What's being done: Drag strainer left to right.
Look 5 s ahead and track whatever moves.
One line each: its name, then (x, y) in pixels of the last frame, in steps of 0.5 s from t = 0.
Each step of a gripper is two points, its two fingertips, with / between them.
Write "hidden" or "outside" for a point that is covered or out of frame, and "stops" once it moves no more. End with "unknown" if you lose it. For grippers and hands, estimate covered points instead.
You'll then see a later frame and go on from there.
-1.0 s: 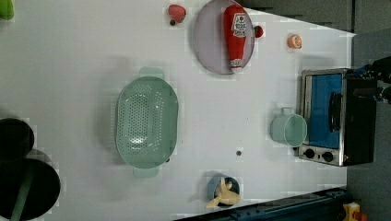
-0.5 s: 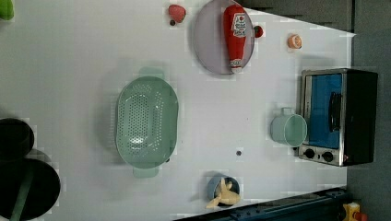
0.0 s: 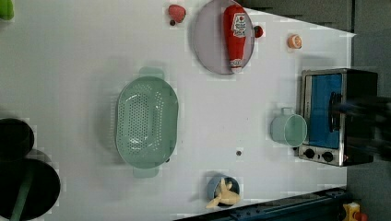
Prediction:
green oval strainer: (146, 122) (146, 122) (146, 122) (152, 124) (170, 123) (190, 121) (213, 119) (238, 114) (250, 113) (255, 114) (258, 115)
black robot gripper: (333, 107)/(346, 143) (211, 129)/(229, 159) (158, 121)/(169, 152) (155, 114)/(162, 143) (173, 112)/(179, 140) (194, 111)/(197, 139) (216, 109)/(218, 135) (240, 104)/(241, 129) (256, 103)/(258, 128) (267, 104)/(273, 129) (291, 106)/(300, 131)

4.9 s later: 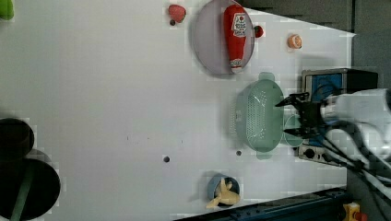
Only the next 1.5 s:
black robot gripper: (275, 106)/(283, 131) (344, 106)/(351, 131) (384, 109)/(389, 134) (382, 113)/(389, 138)

